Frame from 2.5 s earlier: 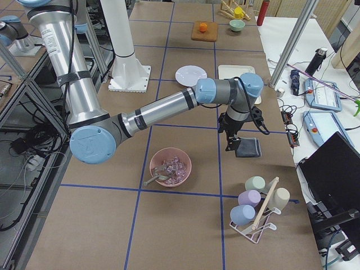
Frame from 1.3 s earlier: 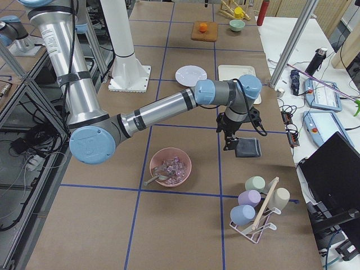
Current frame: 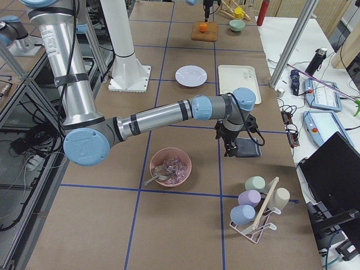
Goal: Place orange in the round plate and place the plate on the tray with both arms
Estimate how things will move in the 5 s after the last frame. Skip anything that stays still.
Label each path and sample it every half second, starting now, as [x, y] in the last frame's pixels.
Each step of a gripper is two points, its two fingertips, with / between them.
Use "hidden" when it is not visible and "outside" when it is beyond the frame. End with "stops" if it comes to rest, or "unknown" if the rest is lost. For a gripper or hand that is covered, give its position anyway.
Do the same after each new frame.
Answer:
orange: [203, 27] [203, 27] [203, 27] [206, 31] [208, 35] [206, 43] [200, 57] [193, 71] [192, 74] stops
robot's left gripper: [206, 20]/[207, 25] [206, 23]/[206, 28] [204, 25]/[205, 30] [204, 27]/[204, 32] [209, 31]/[210, 35] [207, 49]/[210, 52] [202, 60]/[206, 64] [193, 71]/[196, 76] [191, 74]/[194, 80] [192, 74]/[195, 80] [193, 71]/[196, 78]
robot's right gripper: [217, 139]/[226, 154] [217, 138]/[225, 154] [217, 138]/[225, 154] [217, 138]/[225, 154] [217, 137]/[226, 153] [218, 135]/[226, 151] [216, 130]/[223, 146] [214, 124]/[220, 140] [212, 120]/[217, 136] [211, 119]/[216, 135] [210, 111]/[214, 126]

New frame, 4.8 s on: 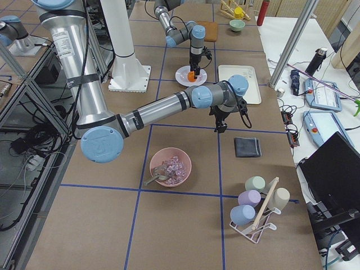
orange: [192, 76] [192, 76] [192, 76] [192, 76] [192, 76] [192, 76] [192, 76] [193, 76] [194, 75] [196, 73] [204, 69]
white round plate: [191, 76] [191, 76] [191, 76] [191, 76] [191, 76] [191, 76] [191, 76] [192, 76] [192, 75] [194, 73] [199, 68]
robot's left gripper: [192, 72]/[195, 79] [196, 64]/[199, 70] [202, 49]/[206, 54] [207, 42]/[210, 46] stops
robot's right gripper: [211, 116]/[216, 131] [208, 103]/[210, 117] [200, 94]/[200, 108] [196, 86]/[194, 99] [193, 75]/[190, 88] [190, 76]/[186, 88] [190, 76]/[186, 88] [192, 76]/[188, 86] [192, 77]/[188, 86] [191, 79]/[191, 80] [196, 74]/[195, 75]

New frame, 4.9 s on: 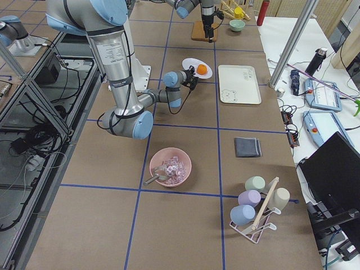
orange: [202, 69] [215, 69] [225, 73] [234, 77] [240, 80] stops
white round plate: [197, 68] [210, 68] [220, 71] [230, 75] [236, 79] stops
robot's left gripper: [207, 39]/[211, 44] [207, 38]/[210, 43] [205, 36]/[209, 40] [204, 35]/[207, 39] [205, 33]/[208, 37] [205, 32]/[209, 36] [206, 25]/[209, 29] [209, 15]/[209, 20] [210, 7]/[208, 13] [208, 3]/[205, 9] [205, 5]/[202, 9]
robot's right gripper: [195, 74]/[194, 75] [205, 74]/[205, 74] [223, 76]/[222, 77] [230, 81]/[228, 84] [234, 74]/[229, 83] [232, 75]/[224, 86] [239, 88]/[231, 102] [243, 105]/[241, 122] [244, 124]/[249, 141] [235, 142]/[242, 159] [221, 143]/[227, 160]

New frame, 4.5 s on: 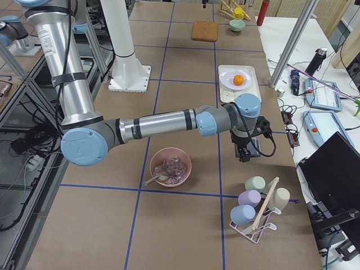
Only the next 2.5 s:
robot's right gripper: [235, 142]/[242, 159] [221, 143]/[227, 160] [216, 144]/[222, 161] [215, 145]/[221, 162] [215, 145]/[222, 162] [213, 148]/[220, 165]

